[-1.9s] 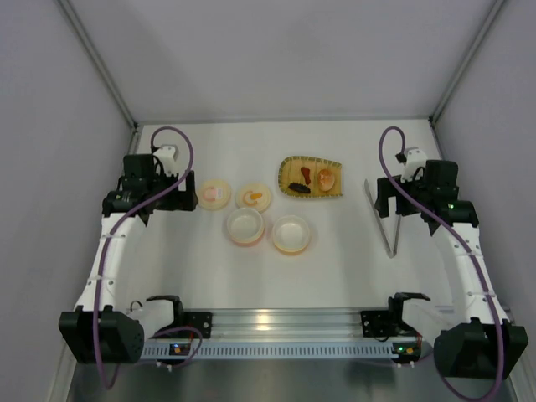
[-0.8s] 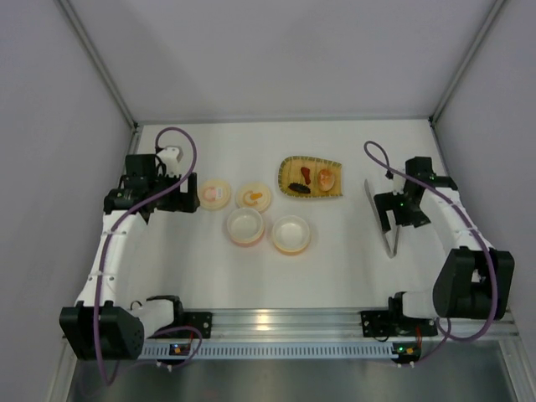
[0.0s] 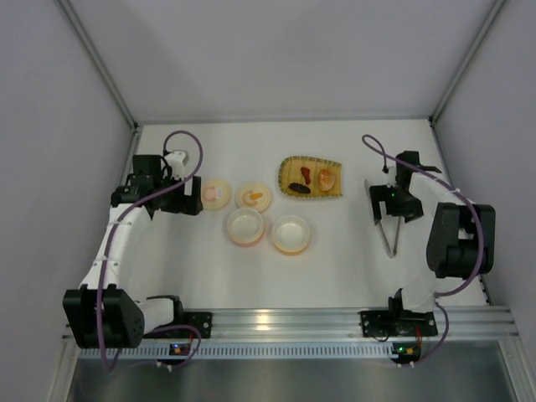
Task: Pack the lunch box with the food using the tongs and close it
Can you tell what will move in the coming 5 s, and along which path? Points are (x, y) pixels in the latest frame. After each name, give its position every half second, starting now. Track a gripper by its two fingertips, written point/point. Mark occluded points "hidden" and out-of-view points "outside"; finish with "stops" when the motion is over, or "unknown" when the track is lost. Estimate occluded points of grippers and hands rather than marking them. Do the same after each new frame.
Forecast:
metal tongs: (386, 218) (386, 218) (388, 217) (394, 203) (394, 189) (387, 179) (364, 181) (345, 181) (338, 182) (335, 182) (333, 182)
robot's right gripper: (377, 223)/(405, 222) (376, 223)/(404, 222) (379, 221)/(397, 221) (388, 207)/(405, 205) (389, 200)/(402, 197) (383, 184)/(396, 178) (355, 189)/(369, 182) (340, 190)/(354, 182) (335, 188)/(349, 178) stops

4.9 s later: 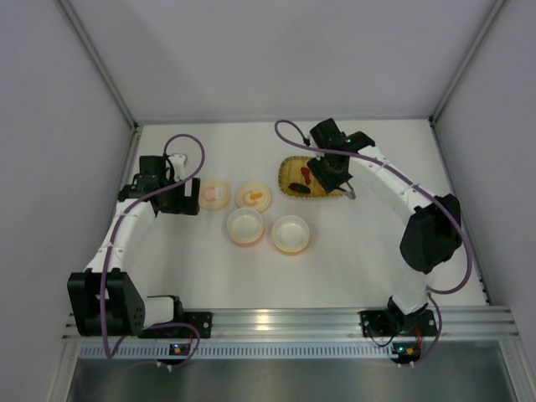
metal tongs: (333, 182) (333, 182) (334, 183) (336, 180) (339, 180) (340, 195) (337, 221) (334, 223) (331, 225) stops
orange bread bun: hidden hidden (322, 181) (321, 179) (316, 177) (302, 191) (296, 226) (294, 229) (293, 231) stops
robot's right gripper: (331, 189)/(345, 179) (331, 190)/(345, 181) (334, 188)/(339, 185) (336, 185)/(340, 183) (335, 181)/(339, 178) (336, 200)/(339, 197) (333, 228)/(335, 224) (331, 229)/(333, 226) (328, 230)/(330, 227) stops

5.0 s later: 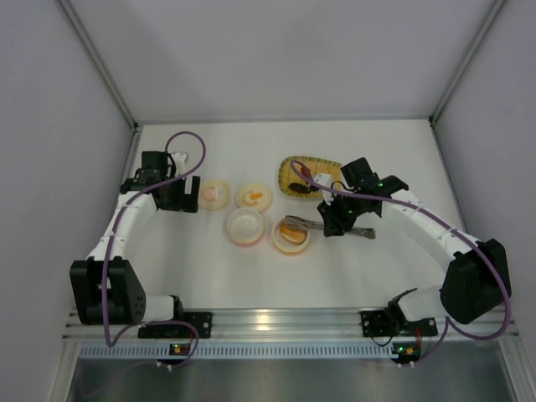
metal tongs: (328, 227) (328, 222) (327, 199) (331, 187) (333, 178) (332, 178) (332, 182) (334, 179) (334, 181) (333, 181) (325, 176)
black sea cucumber: (299, 188) (299, 188) (299, 188) (299, 188) (299, 188) (299, 188) (299, 188) (299, 188) (299, 188) (298, 186) (285, 178)
robot's right gripper: (325, 233)/(328, 229) (325, 230)/(330, 223) (323, 208)/(330, 198) (334, 188)/(341, 180) (330, 189)/(335, 182) (330, 188)/(334, 181) (329, 192)/(334, 185) (332, 189)/(337, 182) (331, 190)/(335, 184) (331, 189)/(334, 186) (329, 176)/(332, 172)

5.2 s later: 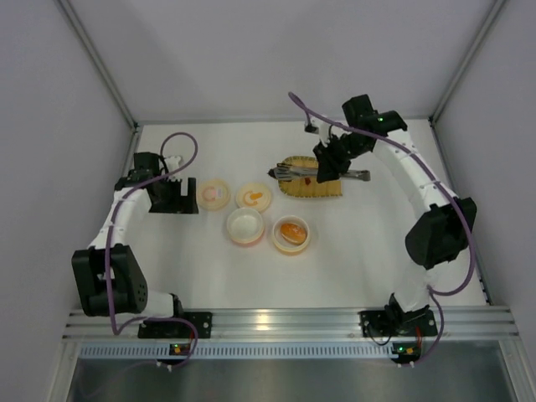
metal tongs: (322, 173) (291, 203) (284, 213) (283, 217) (280, 212) (276, 204) (297, 192) (322, 179) (327, 181) stops
black sea cucumber: (279, 174) (248, 210) (245, 221) (246, 225) (246, 228) stops
robot's right gripper: (318, 180)/(320, 176) (287, 215)/(289, 209) (281, 217)/(282, 212) (281, 223)/(282, 218) (278, 229)/(281, 222) (274, 219)/(277, 210) (310, 172)/(320, 164) (323, 179)/(334, 174) (324, 187)/(334, 183) (322, 190)/(330, 186) (324, 191)/(329, 189)

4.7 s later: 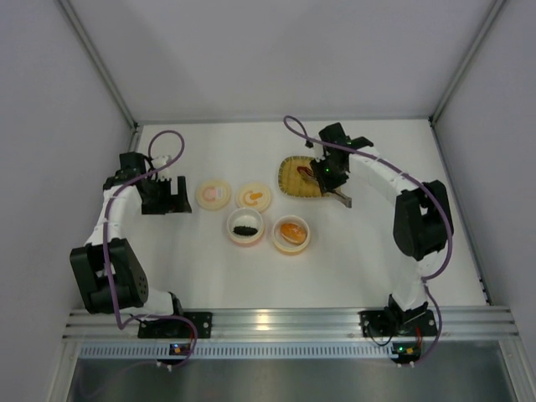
metal tongs: (327, 188) (330, 177) (332, 174) (333, 176) (335, 178) (335, 178) (335, 178) (337, 179) (337, 181) (336, 177) (334, 176)
robot's right gripper: (323, 192)/(329, 190) (326, 184)/(330, 182) (330, 178)/(333, 177) (324, 184)/(329, 181) (332, 186)/(339, 178) (332, 188)/(338, 180) (332, 186)/(338, 179) (336, 185)/(338, 181) (335, 190)/(339, 183) (334, 172)/(339, 165) (332, 184)/(337, 178)

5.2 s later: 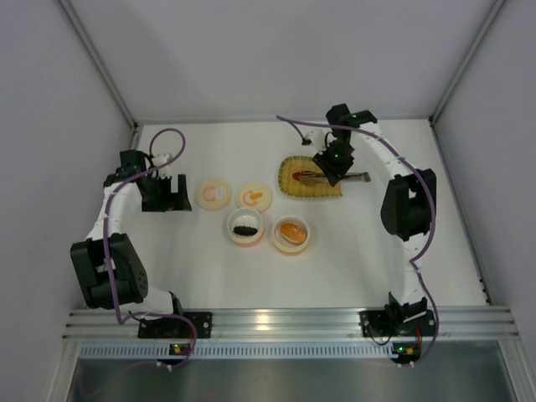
metal tongs: (333, 177) (331, 178) (331, 175) (331, 172) (327, 176) (306, 202) (292, 210) (286, 210) (282, 210) (285, 208) (357, 165)
red chicken drumstick: (301, 177) (297, 177) (298, 177) (296, 173) (285, 174) (262, 206) (250, 214) (246, 214) (244, 215) (251, 223) (251, 224)
robot's right gripper: (332, 185)/(336, 180) (330, 185)/(333, 182) (329, 182)/(332, 179) (330, 178)/(333, 175) (324, 181)/(327, 178) (303, 210)/(305, 206) (289, 217)/(291, 213) (284, 216)/(286, 212) (280, 217)/(283, 212) (283, 217)/(286, 211) (347, 168)/(352, 166)

